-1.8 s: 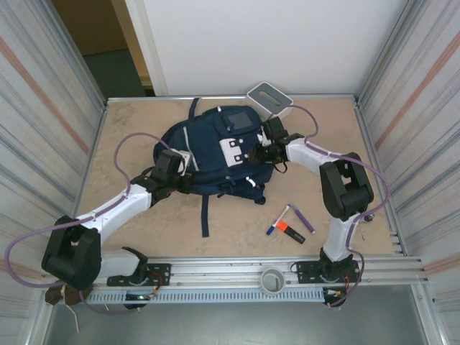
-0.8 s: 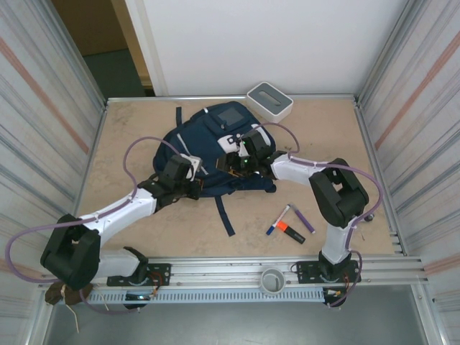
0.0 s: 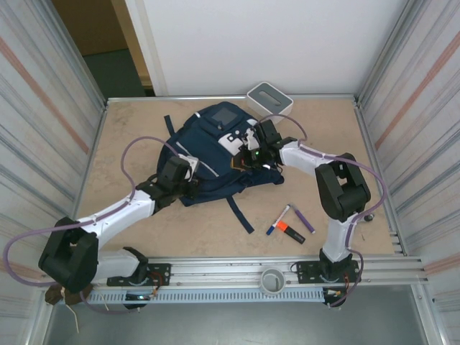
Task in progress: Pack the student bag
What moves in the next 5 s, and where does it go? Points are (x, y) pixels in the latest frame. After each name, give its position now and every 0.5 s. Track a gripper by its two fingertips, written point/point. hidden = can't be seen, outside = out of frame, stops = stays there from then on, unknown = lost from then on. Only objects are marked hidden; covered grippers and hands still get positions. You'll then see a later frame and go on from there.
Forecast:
navy blue backpack: (215, 152) (212, 156) (211, 158) (211, 158) (214, 160) (202, 158) (202, 158) (203, 158) stops
left gripper: (198, 180)/(198, 183) (209, 188)/(209, 191) (222, 187)/(222, 190) (222, 187)/(222, 190) (204, 183)/(204, 185) (222, 186)/(222, 189) (224, 185)/(224, 187) (211, 186)/(211, 189) (206, 187)/(206, 190) (208, 182)/(210, 188) (205, 173)/(212, 186)
right gripper: (231, 165)/(231, 167) (233, 158)/(234, 161) (236, 165)/(236, 168) (236, 168)/(236, 171) (243, 162)/(243, 165) (238, 144)/(239, 147) (236, 157)/(237, 160) (240, 159)/(240, 162) (244, 152)/(244, 155) (242, 151)/(242, 153) (238, 153)/(239, 156)

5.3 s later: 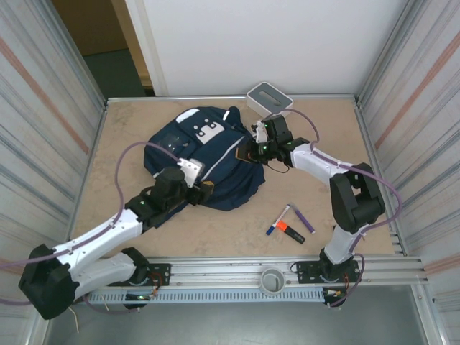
purple marker: (303, 218) (303, 218) (303, 218) (303, 218) (305, 218) (308, 191) (241, 155) (223, 145) stops
white marker with blue cap: (278, 220) (278, 220) (278, 220) (278, 220) (278, 220) (277, 219) (277, 219) (277, 219) (277, 219) (276, 218) (268, 207)
orange and black highlighter: (290, 232) (290, 232) (290, 232) (290, 232) (290, 232) (290, 233) (290, 233) (290, 233) (290, 233) (293, 234) (301, 238)
left gripper: (204, 168)/(213, 184) (230, 165)/(233, 175) (221, 160)/(221, 162) (220, 159)/(221, 161) (219, 159)/(220, 161) (217, 157)/(218, 159) (213, 143)/(213, 145) stops
right gripper: (236, 155)/(236, 158) (234, 153)/(235, 156) (269, 168)/(269, 178) (289, 213)/(309, 221) (301, 213)/(307, 215) (305, 187)/(310, 191) (239, 151)/(243, 155) (230, 151)/(234, 156) (265, 191)/(277, 198) (269, 210)/(285, 216) (265, 200)/(271, 203)

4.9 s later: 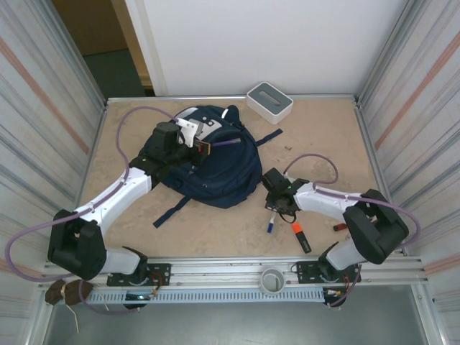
white marker with blue cap: (274, 215) (242, 175) (213, 158) stops
orange and black highlighter: (301, 238) (301, 238) (301, 238) (301, 238) (301, 238) (296, 240) (292, 242) (285, 222) (282, 206) (282, 204) (268, 191)
right gripper: (271, 209)/(277, 211) (241, 165)/(246, 168) (221, 144)/(224, 149) (267, 193)/(280, 196) (281, 228)/(305, 236) (279, 229)/(300, 236) (283, 231)/(296, 234) (283, 211)/(291, 214) (280, 199)/(288, 202) (278, 202)/(287, 205) (263, 192)/(271, 194)

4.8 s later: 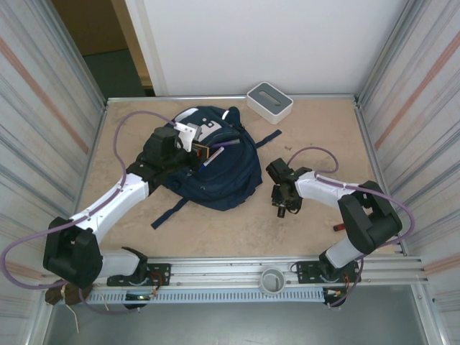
navy blue backpack: (206, 158) (209, 161) (211, 162) (210, 162) (211, 162) (215, 162) (221, 163) (224, 163) stops
orange and black highlighter: (282, 203) (246, 173) (225, 158) (226, 161) (226, 160) (225, 157) hidden hidden hidden hidden hidden
left gripper: (208, 147)/(209, 149) (212, 147)/(213, 149) (215, 147)/(216, 149) (216, 150)/(217, 153) (218, 154)/(219, 156) (222, 155)/(224, 160) (228, 159)/(233, 177) (221, 178)/(222, 187) (220, 188)/(219, 191) (223, 188)/(222, 191) (229, 182)/(229, 185)
right gripper: (277, 204)/(286, 206) (242, 173)/(249, 177) (229, 155)/(233, 163) (244, 157)/(245, 169) (249, 155)/(248, 163) (251, 149)/(250, 155) (261, 154)/(261, 157) (263, 152)/(263, 155) (263, 150)/(263, 153) (262, 147)/(262, 150) (262, 143)/(262, 146)

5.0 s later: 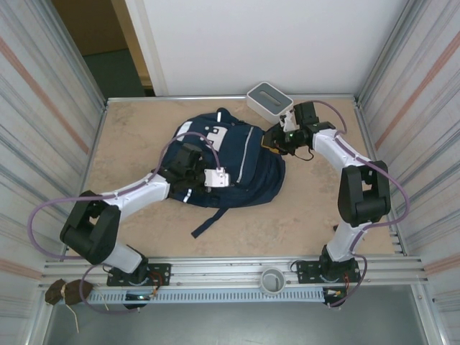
navy blue backpack: (226, 160) (226, 165) (225, 166) (225, 167) (223, 167) (222, 168) (221, 169) (220, 170) (219, 171) stops
left gripper: (229, 182)/(229, 185) (226, 177)/(226, 180) (225, 176)/(225, 179) (225, 175)/(225, 178) (224, 174)/(224, 177) (223, 176)/(223, 179) (222, 180)/(222, 183) (222, 183)/(221, 186) (221, 186)/(220, 188) (218, 185)/(218, 190) (226, 180)/(227, 197)
right gripper: (262, 143)/(262, 146) (254, 162)/(254, 176) (236, 178)/(241, 189) (231, 185)/(236, 193) (242, 179)/(246, 190) (249, 176)/(252, 189) (250, 177)/(252, 188) (251, 179)/(253, 188) (250, 182)/(252, 191) stops

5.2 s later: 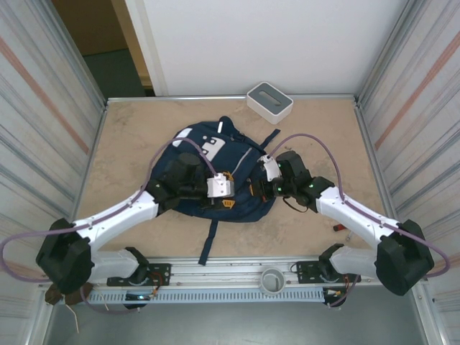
navy blue backpack: (215, 172) (211, 172) (207, 172) (207, 174) (207, 176) (207, 177) (207, 179) (206, 181) (217, 181) (232, 180) (232, 180)
left gripper: (232, 178)/(234, 202) (225, 177)/(229, 200) (218, 177)/(223, 198) (231, 181)/(231, 191) (217, 186)/(217, 190) (223, 177)/(227, 195) (232, 183)/(232, 187) (220, 187)/(220, 191) (235, 189)/(235, 192) (229, 182)/(235, 186) (183, 167)/(202, 172)
right gripper: (249, 186)/(252, 196) (249, 184)/(252, 193) (249, 181)/(251, 190) (249, 182)/(251, 190) (252, 178)/(254, 188) (251, 179)/(253, 188) (250, 178)/(251, 188) (252, 168)/(253, 177) (272, 160)/(271, 169) (281, 156)/(287, 164) (290, 149)/(318, 155)

